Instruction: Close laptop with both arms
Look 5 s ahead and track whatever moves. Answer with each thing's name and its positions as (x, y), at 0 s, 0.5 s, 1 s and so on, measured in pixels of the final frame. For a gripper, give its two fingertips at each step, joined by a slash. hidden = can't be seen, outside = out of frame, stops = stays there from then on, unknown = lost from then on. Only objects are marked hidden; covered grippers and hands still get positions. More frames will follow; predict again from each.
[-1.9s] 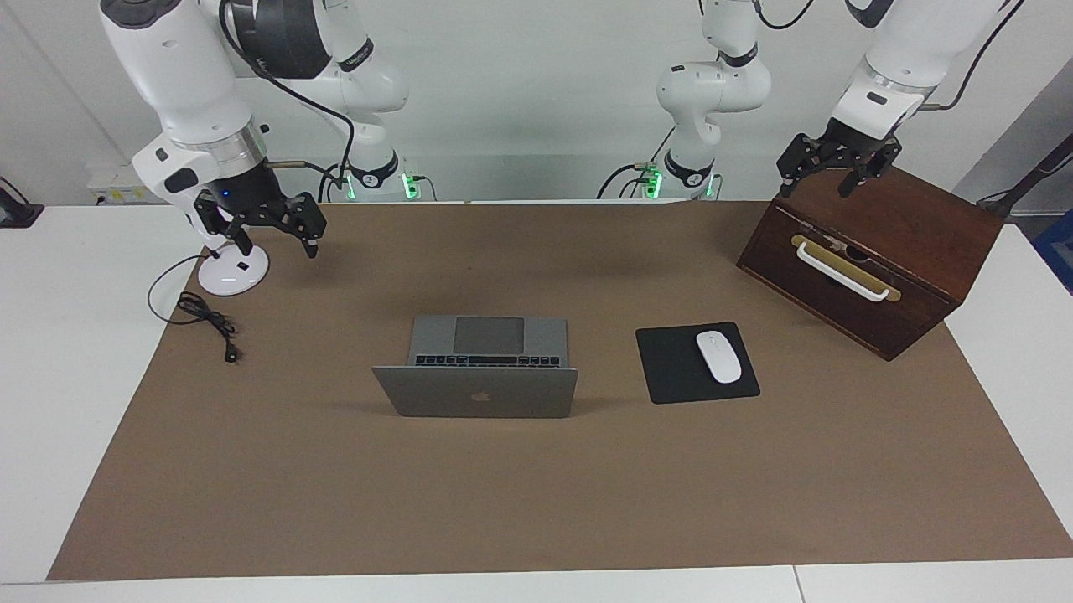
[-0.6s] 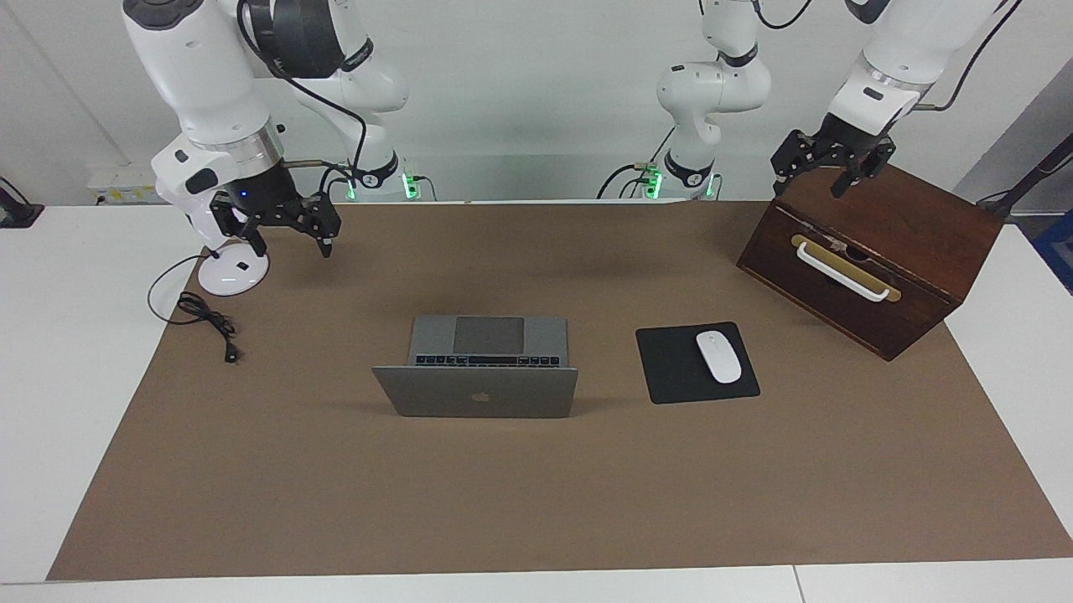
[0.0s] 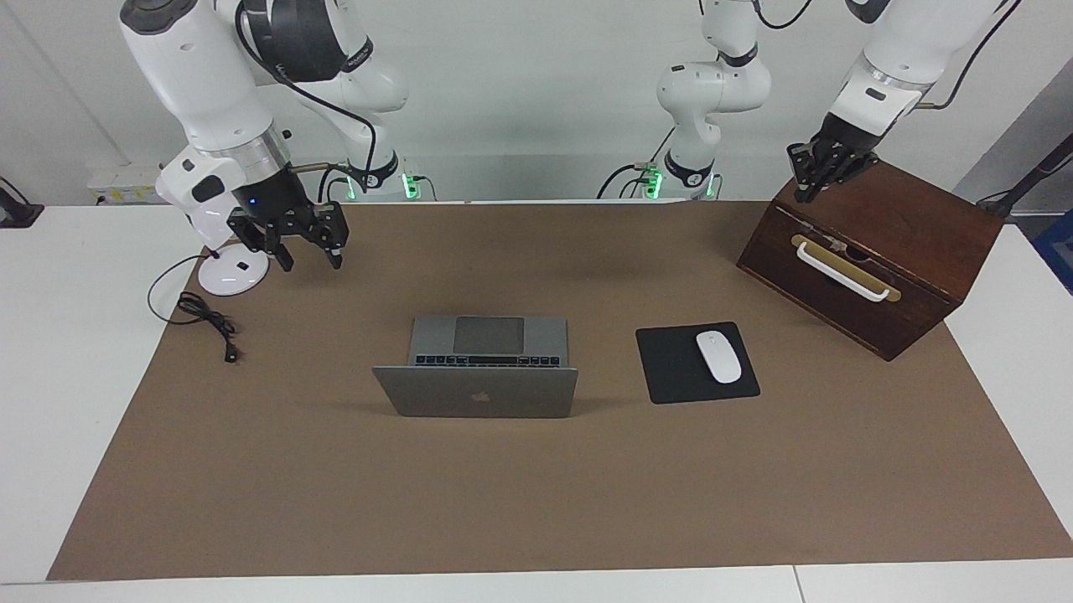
robot's left gripper: (800, 197)/(808, 197) (802, 215)/(803, 215) (755, 248)/(755, 248) (692, 267)/(692, 267) (628, 278)/(628, 278) (584, 306)/(584, 307) (573, 311)/(573, 311) (557, 329)/(557, 329) (551, 334)/(551, 335) stops
robot's right gripper: (290, 267)/(337, 264) (330, 276)/(331, 276) (340, 302)/(341, 302) (377, 338)/(377, 338) (389, 370)/(390, 370) (416, 389)/(417, 389) (432, 400)/(432, 400) (433, 405)/(433, 405) (442, 404)/(443, 404) stops

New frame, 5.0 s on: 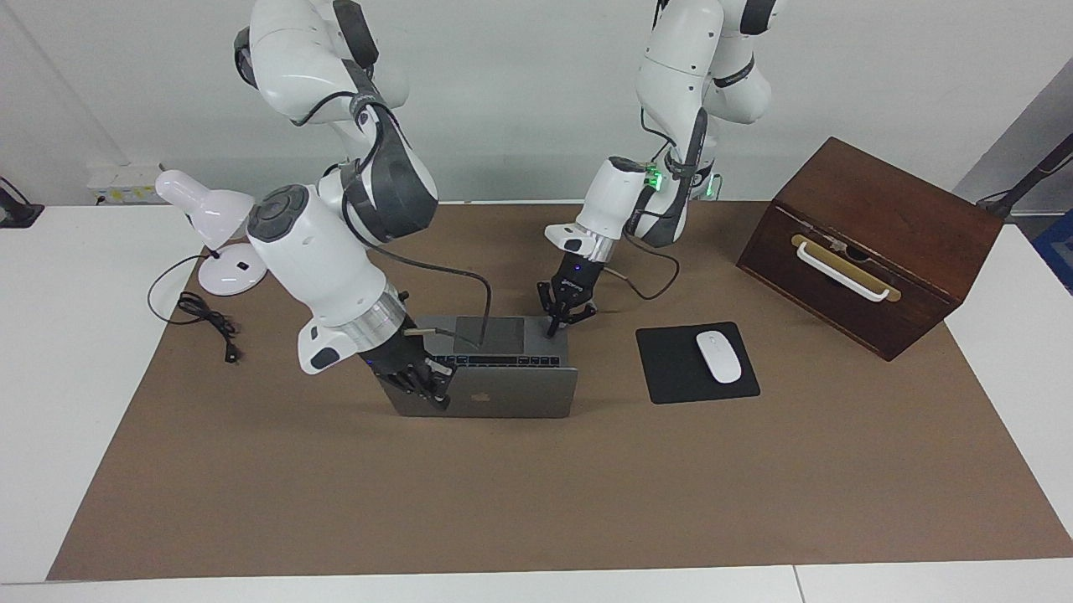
robot's right gripper: (442, 406)/(443, 406) (443, 406)/(443, 406) (455, 401)/(456, 401) (468, 382)/(469, 382) (482, 359)/(482, 359) (478, 347)/(479, 347) (479, 351)/(480, 351) (481, 357)/(481, 357) stops

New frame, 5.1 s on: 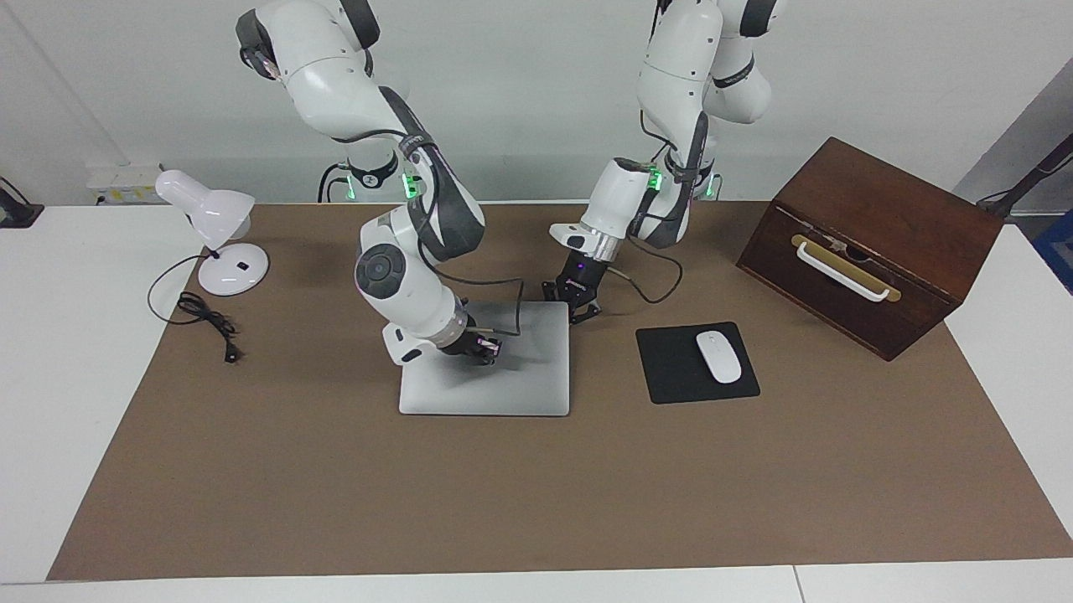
robot's left gripper: (554, 338)/(555, 338) (554, 338)/(555, 338) (554, 338)/(555, 338) (554, 338)/(555, 338) (554, 338)/(555, 338) (556, 337)/(556, 338) (563, 333)/(564, 333) (587, 299)/(587, 300) (613, 271)/(614, 271) (653, 251)/(653, 251) (682, 234)/(714, 243)
robot's right gripper: (484, 360)/(484, 360) (491, 357)/(492, 357) (491, 350)/(491, 350) (473, 341)/(473, 341) (395, 323)/(395, 323) (344, 296)/(369, 294) (306, 286)/(363, 282) (288, 281)/(344, 278) (280, 278)/(338, 275) (277, 262)/(335, 259) (270, 256)/(329, 254)

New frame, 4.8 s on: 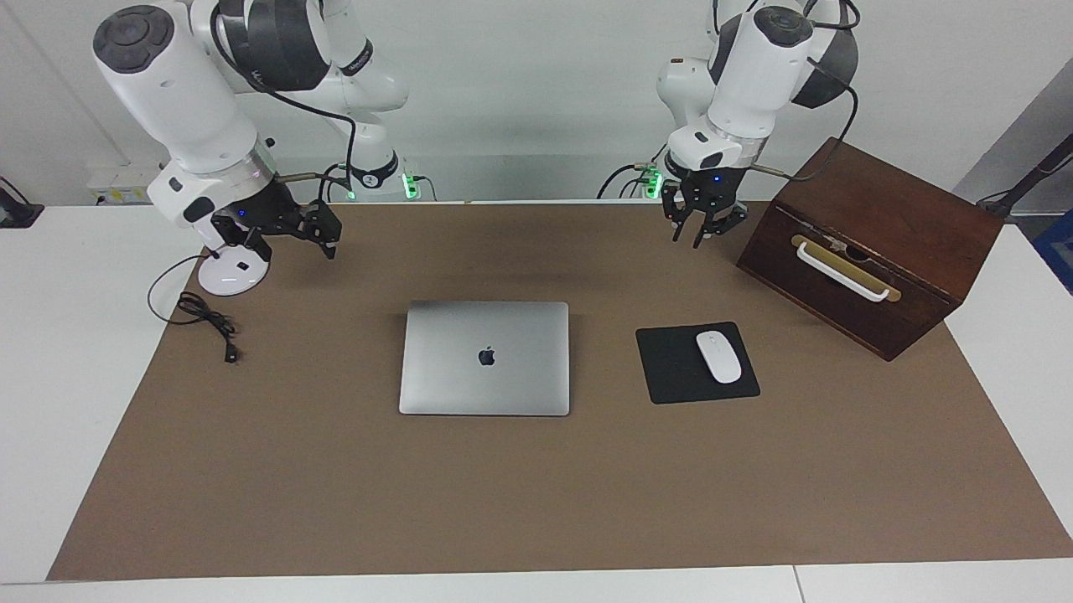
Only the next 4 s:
robot's left gripper: (678, 239)/(695, 244) (698, 228)/(749, 243) (741, 216)/(794, 227) (789, 206)/(843, 212) (807, 197)/(864, 201) stops
robot's right gripper: (271, 257)/(330, 254) (269, 250)/(328, 248) (262, 244)/(321, 243) (243, 250)/(302, 250) stops

